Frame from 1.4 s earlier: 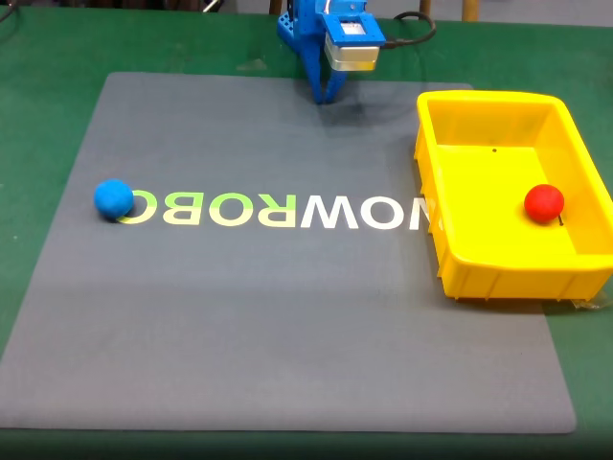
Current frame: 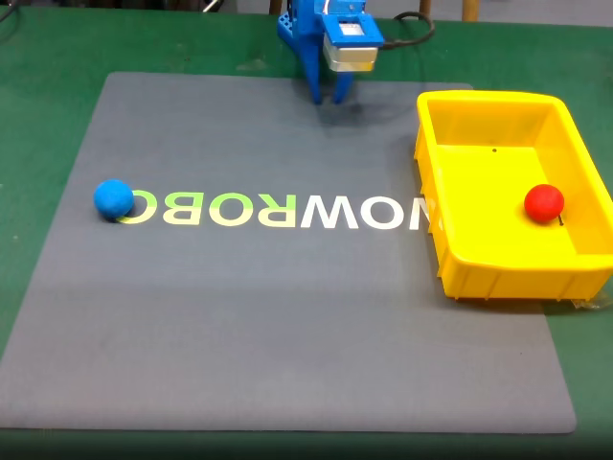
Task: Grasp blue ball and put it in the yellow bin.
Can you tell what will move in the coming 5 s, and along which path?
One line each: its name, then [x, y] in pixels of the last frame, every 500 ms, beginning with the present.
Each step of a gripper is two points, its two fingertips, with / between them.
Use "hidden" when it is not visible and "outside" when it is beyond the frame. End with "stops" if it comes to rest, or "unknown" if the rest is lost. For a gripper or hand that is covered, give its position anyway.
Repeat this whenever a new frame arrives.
blue ball: [114, 198] [114, 198] [114, 198] [114, 198] [114, 198] [113, 198] [109, 197] [105, 196] [133, 189] [292, 155] [450, 122]
blue gripper: [317, 103]/[337, 103] [276, 95]/[327, 99] [208, 108]/[278, 122] [143, 140]/[213, 160] [94, 168]/[163, 193] [76, 187]/[141, 212] [80, 191]/[132, 213] [83, 194]/[122, 215] [118, 191]/[148, 208] [275, 166]/[310, 172] [432, 140]/[473, 135]

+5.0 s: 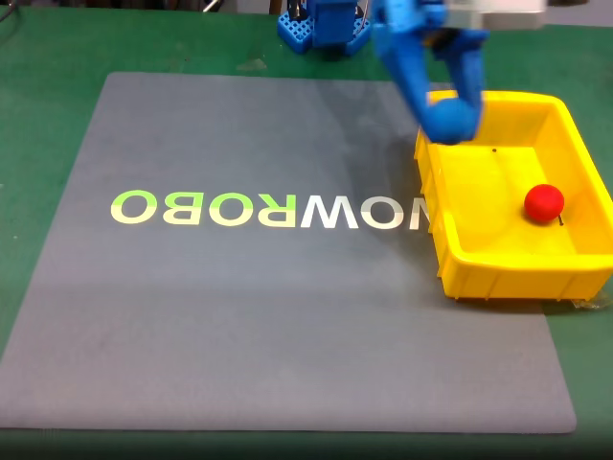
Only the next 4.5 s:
blue ball: [450, 122] [488, 115] [526, 108] [524, 203] [538, 256] [544, 267] stops
blue gripper: [432, 140]/[473, 135] [471, 135]/[510, 127] [510, 129]/[546, 119] [519, 129]/[584, 99] [509, 104]/[579, 76] [426, 50]/[466, 44] [337, 74]/[352, 73] [315, 102]/[323, 100] [311, 104]/[320, 103] [309, 102]/[319, 102]

